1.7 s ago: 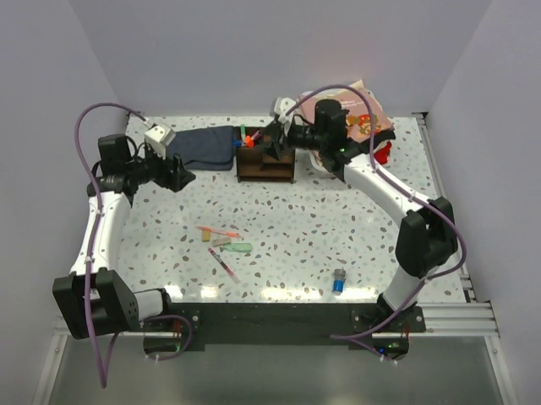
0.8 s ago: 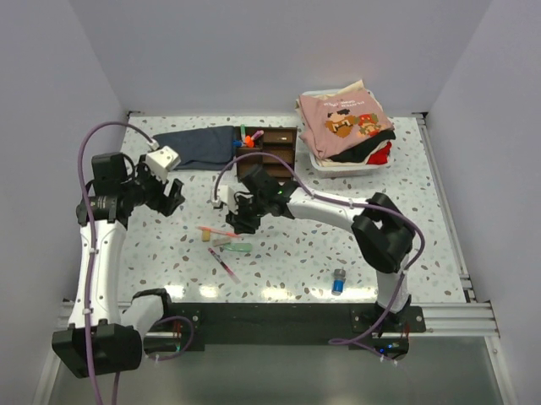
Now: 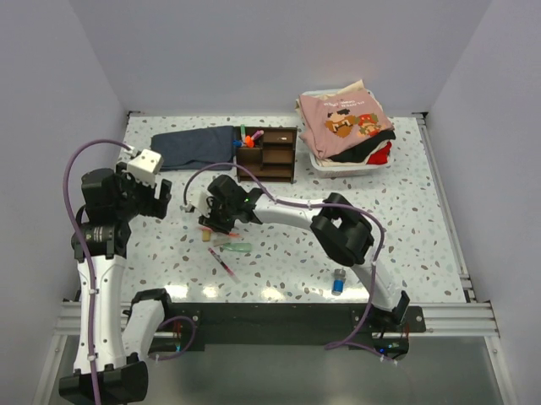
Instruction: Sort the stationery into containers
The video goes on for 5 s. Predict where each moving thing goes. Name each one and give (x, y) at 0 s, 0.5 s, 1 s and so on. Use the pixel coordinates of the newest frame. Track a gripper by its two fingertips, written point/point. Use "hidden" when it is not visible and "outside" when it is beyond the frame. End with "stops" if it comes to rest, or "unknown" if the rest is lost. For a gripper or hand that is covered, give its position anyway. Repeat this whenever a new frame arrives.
orange pen: (219, 231) (220, 226) (224, 197) (241, 115) (243, 113) (244, 118) (244, 129) (246, 136) stops
robot's left gripper: (144, 184)/(170, 194) (145, 181)/(171, 191) (148, 175)/(172, 185) (155, 166)/(178, 176) (158, 165)/(180, 174) (163, 161)/(184, 170) (168, 150)/(187, 158) (169, 137)/(189, 145) (160, 137)/(183, 149) (157, 160)/(179, 174) (218, 232)/(217, 249)
robot's right gripper: (214, 231)/(215, 222) (209, 226)/(210, 223) (213, 202)/(214, 201) (222, 85)/(222, 85) (232, 102)/(232, 101) (242, 110)/(242, 110) (243, 124)/(245, 123) (247, 104)/(256, 98) (232, 187)/(234, 172) (222, 264)/(225, 252) (289, 180)/(300, 175)

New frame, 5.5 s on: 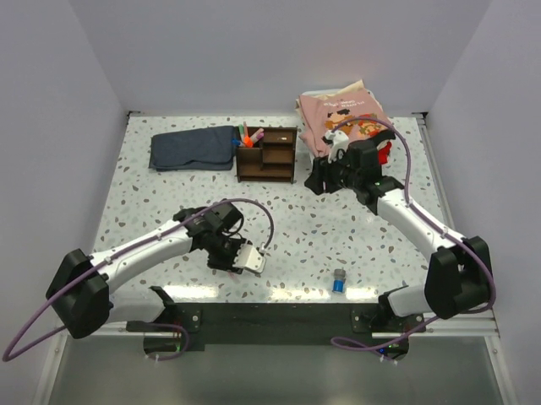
red pen with clear cap: (223, 264) hidden hidden hidden hidden (255, 131) (260, 123) (259, 127) (251, 131) stops
robot's left gripper: (235, 259)/(230, 270) (237, 263)/(233, 273) (230, 268)/(227, 276) (232, 266)/(231, 269) (279, 217)/(279, 217) (259, 124)/(259, 124) (263, 112)/(263, 112) (262, 122)/(262, 122) (257, 121)/(259, 124) (248, 113)/(253, 121) (214, 124)/(229, 142)
robot's right gripper: (305, 183)/(317, 178) (310, 185)/(322, 180) (309, 186)/(321, 181) (308, 186)/(321, 180) (313, 183)/(326, 178) (315, 181)/(328, 176) (315, 184)/(328, 179) (314, 183)/(327, 179) (313, 186)/(326, 182) (311, 176)/(324, 172) (305, 184)/(315, 175)

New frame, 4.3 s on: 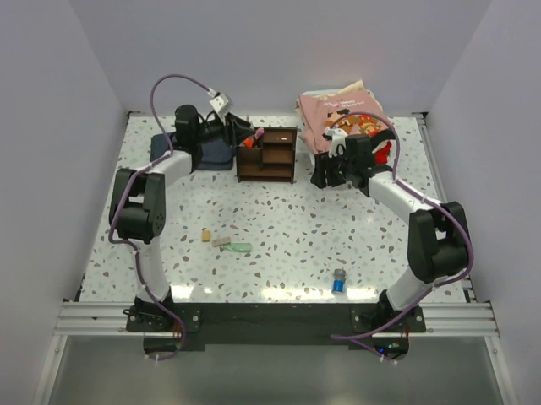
blue and grey glue stick: (339, 281) (339, 281) (339, 281) hidden hidden hidden hidden hidden (278, 225) (270, 214) (262, 206)
robot's left gripper: (251, 124)/(255, 130) (230, 101)/(240, 117) (203, 174)/(218, 188) (202, 176)/(217, 189) (203, 177)/(218, 189) (200, 176)/(215, 188) (199, 176)/(215, 187) (198, 176)/(214, 187) (198, 177)/(213, 188) (198, 180)/(213, 189) (201, 185)/(215, 194)
robot's right gripper: (312, 180)/(325, 176) (309, 178)/(320, 172) (305, 216)/(309, 203) (335, 271)/(321, 257) (342, 284)/(324, 276) (344, 288)/(327, 282) (344, 291)/(329, 285) (333, 287)/(326, 284) (281, 250)/(278, 243) (259, 217)/(262, 210) (252, 208)/(256, 202)

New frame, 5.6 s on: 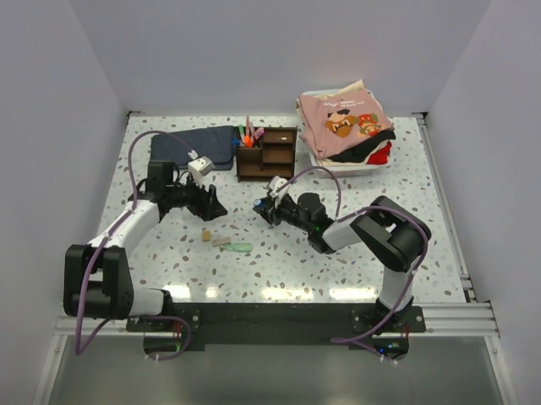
blue and grey glue stick: (262, 206) (263, 222) (262, 230) (260, 237) hidden (260, 215) hidden hidden (249, 185) (248, 186) hidden
robot's left gripper: (215, 200)/(227, 211) (223, 206)/(233, 218) (218, 209)/(229, 220) (179, 192)/(196, 200) (176, 190)/(194, 198) (179, 191)/(196, 198) (181, 191)/(198, 198) (183, 191)/(199, 198) stops
robot's right gripper: (253, 207)/(258, 201) (256, 217)/(267, 202) (242, 211)/(241, 193) (266, 251)/(257, 239) (264, 251)/(258, 239) (252, 234)/(250, 224) (256, 218)/(254, 207) (253, 200)/(252, 190) (250, 188)/(250, 174) (246, 189)/(246, 175) (244, 199)/(243, 188)

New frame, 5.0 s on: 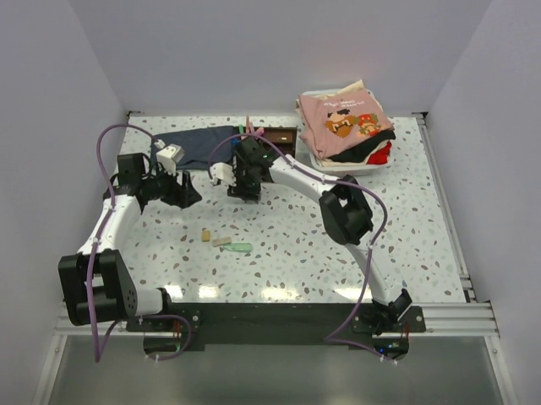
blue and grey glue stick: hidden hidden (246, 200) (235, 189) (234, 191) (235, 193) (237, 195) (240, 191) (251, 174) (273, 159) (277, 156)
robot's left gripper: (186, 190)/(201, 197) (187, 191)/(202, 197) (204, 196)/(215, 206) (219, 187)/(227, 198) (225, 186)/(230, 193) (232, 190)/(235, 194) (236, 192)/(239, 196) (237, 194)/(240, 198) (245, 170)/(247, 175) (277, 146)/(278, 154) (280, 148)/(281, 156)
robot's right gripper: (244, 199)/(243, 187) (247, 202)/(247, 196) (239, 201)/(241, 195) (227, 196)/(230, 190) (227, 195)/(229, 189) (230, 198)/(232, 191) (231, 200)/(233, 193) (232, 204)/(235, 193) (255, 196)/(261, 176) (295, 212)/(302, 196) (303, 215)/(310, 199)

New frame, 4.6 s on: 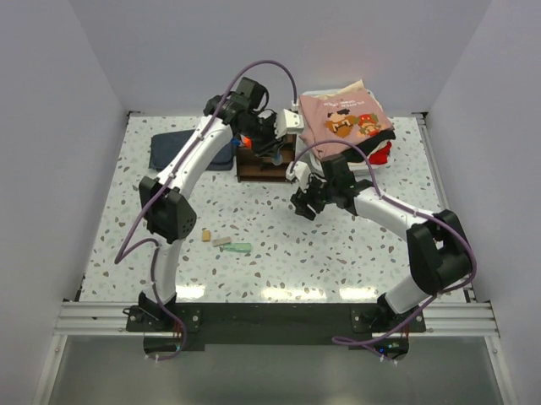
blue and grey glue stick: (276, 157) (277, 156) (280, 153) (282, 150) stops
robot's left gripper: (278, 148)/(279, 156) (280, 148)/(281, 156) (283, 145)/(284, 153) (285, 141)/(286, 149) (287, 134)/(289, 145) (286, 127)/(289, 144) (221, 163)/(232, 182) (168, 168)/(189, 176) (142, 170)/(167, 173) (137, 158)/(164, 162) (139, 157)/(165, 161)
robot's right gripper: (296, 212)/(303, 197) (303, 215)/(310, 200) (304, 215)/(311, 200) (303, 216)/(310, 202) (302, 215)/(309, 201) (300, 212)/(307, 198) (293, 220)/(296, 206) (264, 244)/(267, 232) (245, 250)/(246, 236) (247, 256)/(248, 242) (245, 254)/(246, 243)

